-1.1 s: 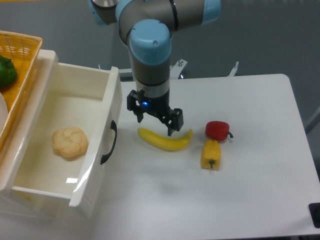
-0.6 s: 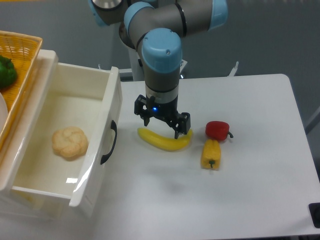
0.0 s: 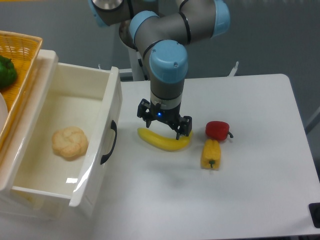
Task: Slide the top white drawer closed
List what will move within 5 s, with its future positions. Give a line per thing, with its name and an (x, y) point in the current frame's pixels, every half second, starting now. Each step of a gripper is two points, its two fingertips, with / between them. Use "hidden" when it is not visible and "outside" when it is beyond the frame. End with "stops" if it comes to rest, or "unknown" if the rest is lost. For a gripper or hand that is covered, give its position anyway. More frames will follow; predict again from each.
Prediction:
top white drawer: (69, 136) (69, 136) (69, 136) (69, 136) (69, 136) (69, 136) (69, 136) (69, 136) (66, 136) (63, 135) (60, 135)
round bread roll: (70, 143) (70, 143) (70, 143) (70, 143) (70, 143) (70, 143) (70, 143) (70, 143) (66, 142) (60, 141) (54, 140)
gripper: (177, 136)/(150, 125) (176, 134)/(148, 127) (177, 138)/(148, 133) (178, 145)/(150, 141) (173, 152)/(145, 147) (166, 155)/(138, 150) (160, 156)/(132, 150) (156, 157)/(129, 150) (152, 157)/(125, 150) (147, 157)/(119, 149) (141, 157)/(113, 148)

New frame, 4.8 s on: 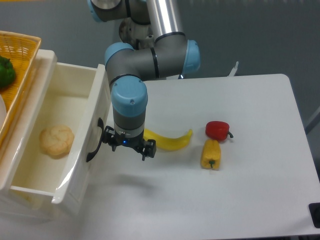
top white drawer: (62, 135) (58, 134) (56, 134) (53, 134) (50, 133) (47, 132) (45, 131) stops
round bread roll: (57, 140) (50, 140) (46, 139) (40, 138) (34, 137) hidden hidden hidden hidden hidden hidden
gripper: (143, 157)/(116, 148) (137, 156)/(109, 147) (131, 155)/(104, 145) (126, 155)/(99, 145) (118, 155)/(92, 144) (111, 155)/(85, 143) (106, 154)/(81, 142) (104, 154)/(79, 141) (108, 155)/(82, 142) (132, 158)/(106, 146) (166, 155)/(140, 143)

